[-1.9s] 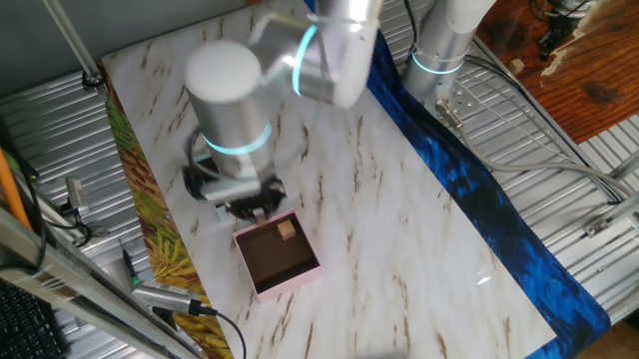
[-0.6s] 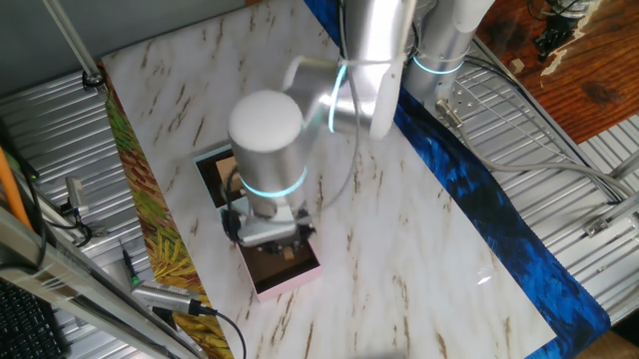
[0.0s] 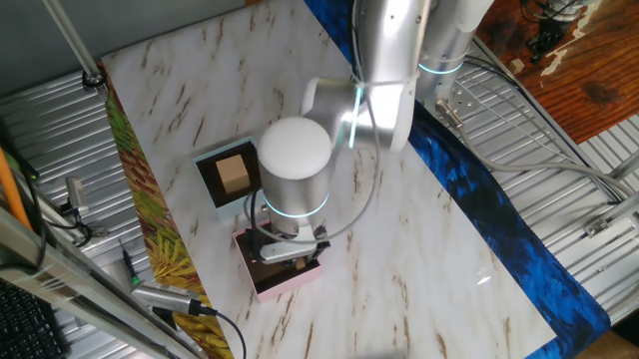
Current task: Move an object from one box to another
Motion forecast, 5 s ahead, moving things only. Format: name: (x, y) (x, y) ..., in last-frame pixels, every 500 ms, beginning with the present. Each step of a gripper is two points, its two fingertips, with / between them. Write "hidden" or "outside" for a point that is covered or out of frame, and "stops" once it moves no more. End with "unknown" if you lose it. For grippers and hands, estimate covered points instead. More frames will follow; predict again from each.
small wooden cube: (300, 262) hidden hidden (282, 255) stops
gripper: (304, 262)/(296, 264) (305, 262)/(297, 264) (309, 259)/(292, 264) (289, 238)/(280, 242) (277, 217)/(268, 221) (276, 219)/(267, 222) (259, 198)/(250, 200) (243, 176)/(235, 179) (247, 178)/(237, 181) (246, 173)/(229, 177) (237, 164)/(220, 169)

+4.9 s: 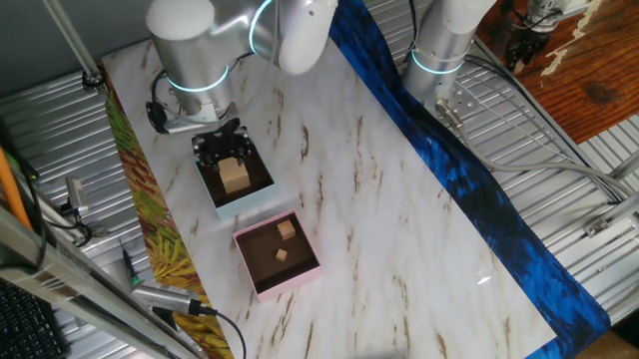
large wooden cube: (234, 174) (234, 174) (234, 174) (234, 174) (233, 175) (230, 176) (233, 169) (237, 163) (237, 161) (239, 162) (253, 178)
gripper: (237, 164)/(220, 169) (240, 164)/(219, 170) (247, 161)/(215, 170) (243, 166)/(211, 175) (243, 169)/(212, 178) (241, 170)/(216, 175) (241, 164)/(217, 169) (248, 156)/(222, 160) (249, 153)/(223, 158) (249, 152)/(224, 159) (264, 171)/(238, 179)

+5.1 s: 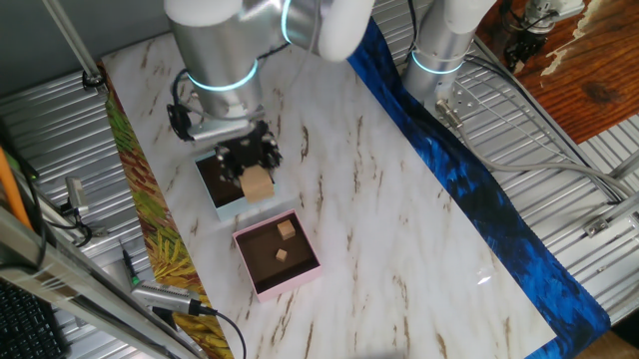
large wooden cube: (257, 182) (275, 211) (280, 225) (285, 238) (291, 251) stops
gripper: (268, 176)/(242, 184) (286, 204)/(259, 207) (292, 210)/(265, 211) (293, 209)/(266, 215) (303, 241)/(276, 249) stops

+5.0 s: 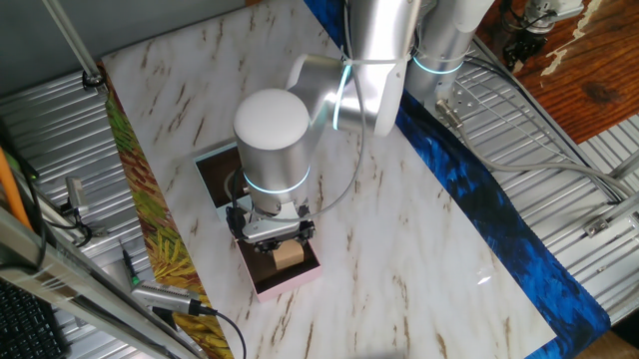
gripper: (299, 244)/(273, 252) (296, 243)/(267, 252) (298, 231)/(261, 244) (287, 210)/(252, 225) (286, 212)/(251, 226) (281, 207)/(245, 217) (259, 170)/(224, 182) (254, 155)/(221, 168) (248, 148)/(214, 157) (228, 119)/(196, 128) (234, 129)/(209, 137)

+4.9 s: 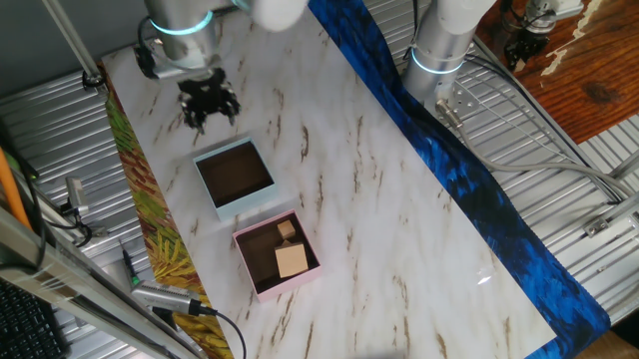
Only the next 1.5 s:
gripper: (230, 124)/(203, 133) (230, 126)/(205, 130) (219, 111)/(204, 114) (211, 113)/(210, 113)

